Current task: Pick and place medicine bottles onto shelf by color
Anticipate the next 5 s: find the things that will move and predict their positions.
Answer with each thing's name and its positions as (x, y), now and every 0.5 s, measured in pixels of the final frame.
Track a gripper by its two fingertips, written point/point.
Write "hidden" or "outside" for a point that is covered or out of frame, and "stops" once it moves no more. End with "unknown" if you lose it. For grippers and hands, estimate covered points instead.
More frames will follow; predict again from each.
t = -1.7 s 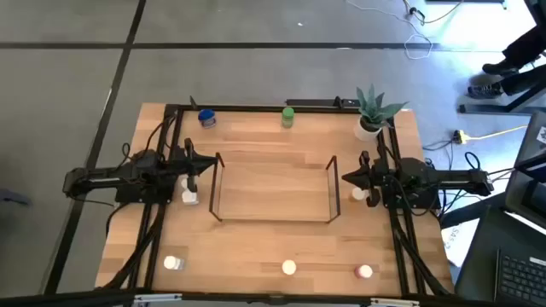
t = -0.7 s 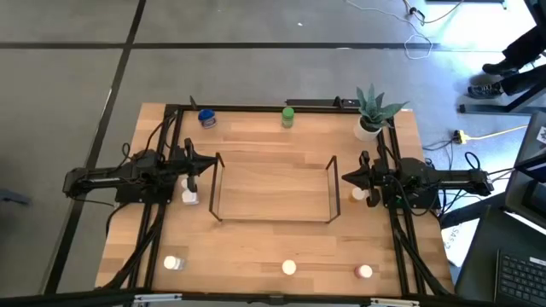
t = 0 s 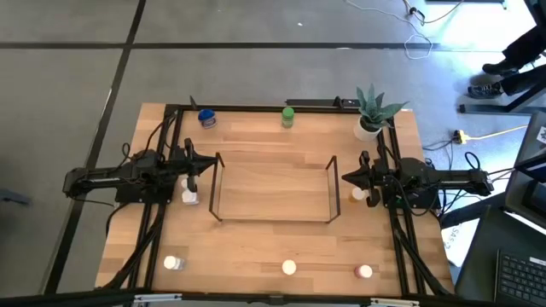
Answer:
robot's left gripper: (216, 160)/(216, 161) (216, 160)/(216, 161) (216, 160)/(216, 161) (216, 160)/(216, 161) (205, 148)/(206, 150) (207, 139)/(207, 141) stops
robot's right gripper: (342, 177)/(342, 177) (349, 171)/(349, 171) (354, 158)/(354, 158) (361, 162)/(361, 162) (360, 164)/(360, 163) (358, 164)/(360, 159) (354, 169)/(356, 155) (366, 180)/(364, 166) (365, 185)/(365, 172) (362, 188)/(362, 175) (360, 187)/(361, 174)

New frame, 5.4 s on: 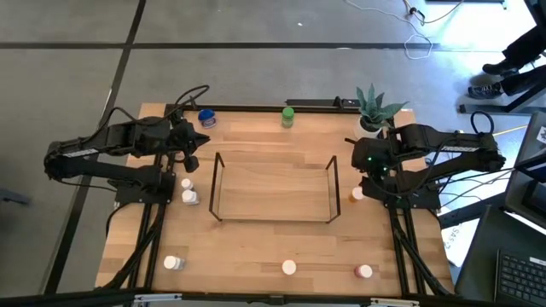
orange bottle with white cap: (357, 195) (357, 195) (357, 195) (357, 195) (357, 195) (357, 195) (357, 195) (357, 195) (357, 195) (355, 183) (354, 171)
robot's right gripper: (359, 186)/(361, 173) (359, 190)/(362, 173) (360, 195)/(366, 180) (359, 196)/(363, 181) (356, 199)/(361, 184) (355, 200)/(360, 186) (354, 201)/(360, 187) (354, 199)/(358, 189) (355, 199)/(359, 190) (361, 193)/(366, 184) (367, 177)/(373, 167)

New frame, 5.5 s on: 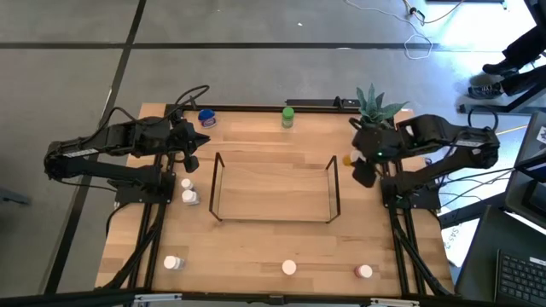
robot's left gripper: (210, 137)/(210, 139) (210, 137)/(210, 139) (212, 141)/(213, 142) (214, 157)/(214, 159) (214, 157)/(214, 159) (215, 165)/(214, 166) stops
robot's right gripper: (350, 165)/(355, 153) (322, 157)/(327, 145) (308, 163)/(309, 151) (302, 173)/(303, 162) (306, 178)/(307, 167) (308, 180)/(309, 169) (307, 181)/(308, 170) (307, 182)/(308, 171) stops

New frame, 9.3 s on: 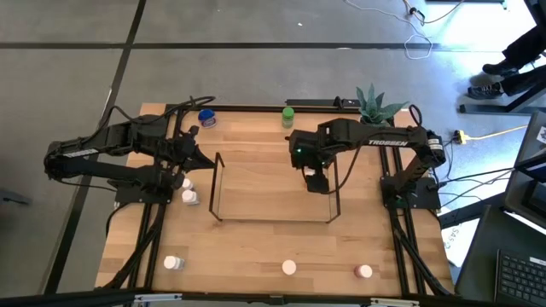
robot's left gripper: (215, 165)/(214, 166) (215, 165)/(214, 166) (215, 165)/(214, 166) (215, 164)/(215, 166) (211, 175)/(210, 177) (209, 182)/(208, 183) (201, 193)/(201, 194) (195, 197)/(195, 198) (194, 197)/(194, 199) stops
robot's right gripper: (307, 183)/(306, 166) (318, 185)/(313, 167) (331, 180)/(325, 161) (330, 205)/(322, 185) (332, 228)/(324, 207) (346, 242)/(338, 221) (331, 251)/(324, 230) (321, 261)/(312, 238) (312, 260)/(306, 238) (297, 256)/(296, 235) (295, 257)/(295, 237)

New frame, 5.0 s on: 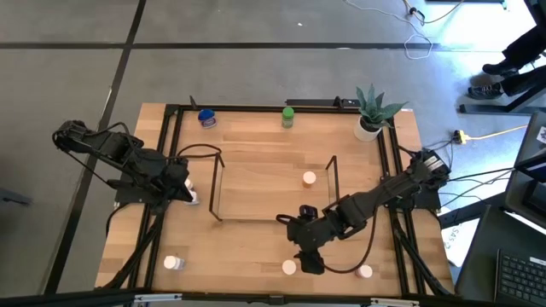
robot's right gripper: (295, 257)/(295, 237) (293, 255)/(294, 235) (293, 259)/(293, 239) (293, 260)/(293, 240) (293, 260)/(294, 240) (293, 260)/(294, 240) (287, 258)/(288, 239) (283, 264)/(287, 246) (283, 267)/(293, 254) (283, 267)/(294, 255) (285, 275)/(295, 261)

